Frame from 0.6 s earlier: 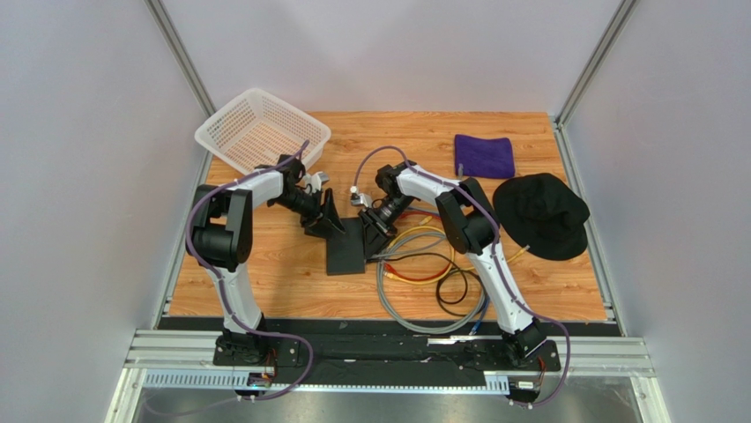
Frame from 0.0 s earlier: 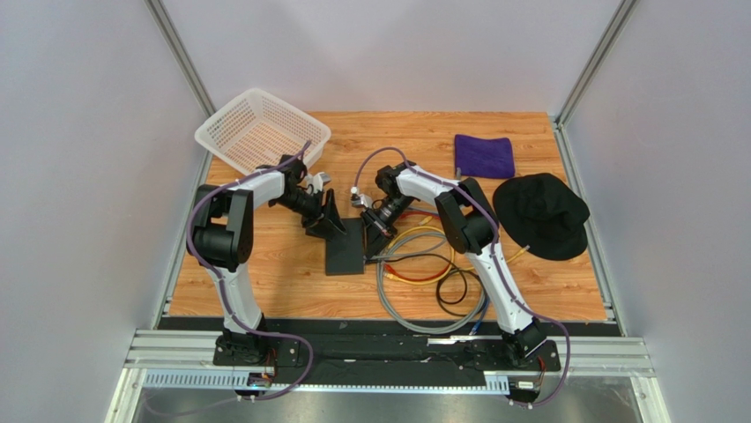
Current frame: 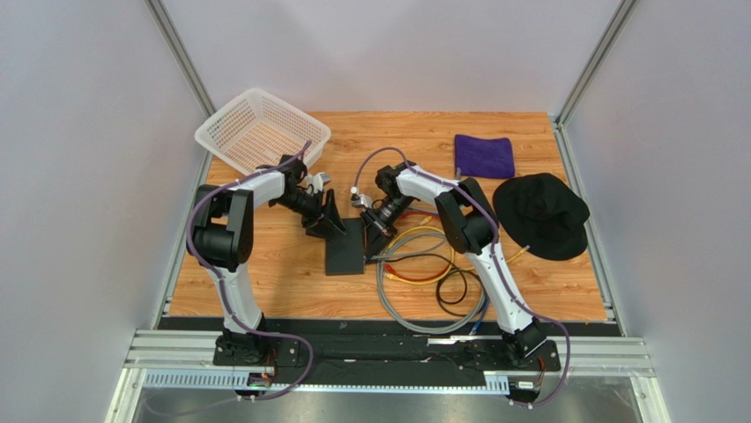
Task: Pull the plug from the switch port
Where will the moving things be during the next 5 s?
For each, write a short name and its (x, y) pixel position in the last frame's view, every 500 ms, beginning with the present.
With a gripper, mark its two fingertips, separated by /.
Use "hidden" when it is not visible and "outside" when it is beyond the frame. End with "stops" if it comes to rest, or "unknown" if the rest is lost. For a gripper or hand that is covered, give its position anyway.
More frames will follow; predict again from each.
thin grey cable: (444, 244) (447, 243) (451, 243) (455, 238) (478, 204) (487, 186) (494, 184) (494, 184) (494, 184) (494, 184) (483, 183)
robot's left gripper: (335, 239)/(346, 233) (336, 239)/(347, 233) (338, 240)/(349, 233) (335, 238)/(346, 233) (330, 228)/(342, 226) (326, 226)/(339, 225) (326, 240)/(340, 239) (333, 242)/(345, 240) stops
robot's right gripper: (369, 259)/(369, 259) (372, 260)/(372, 260) (382, 258)/(382, 258) (391, 249)/(391, 249) (443, 166)/(443, 166) (416, 189)/(434, 180) (380, 246)/(390, 241) (377, 261)/(383, 260) (375, 263)/(381, 265) (371, 265)/(378, 265) (370, 271)/(373, 271)

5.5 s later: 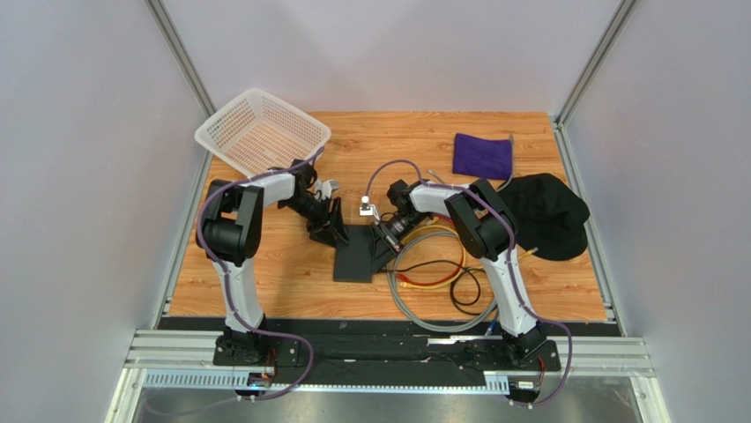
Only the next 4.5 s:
black cable: (448, 285) (448, 285) (448, 286) (446, 284) (446, 283) (449, 285) (455, 278) (468, 255) (471, 268) (471, 268)
robot's left gripper: (337, 246)/(348, 241) (338, 246)/(349, 241) (337, 245)/(348, 240) (340, 232)/(344, 231) (346, 245)/(346, 245) (347, 244)/(347, 244) (346, 242)/(346, 242) (329, 213)/(329, 213) (306, 175)/(318, 181) (273, 114)/(304, 123)
robot's right gripper: (372, 272)/(373, 272) (373, 274)/(374, 274) (372, 272)/(372, 272) (370, 265)/(370, 265) (370, 264)/(370, 264) (378, 268)/(378, 268) (394, 240)/(394, 240) (436, 171)/(436, 171) (425, 134)/(453, 124) (445, 108)/(482, 103)

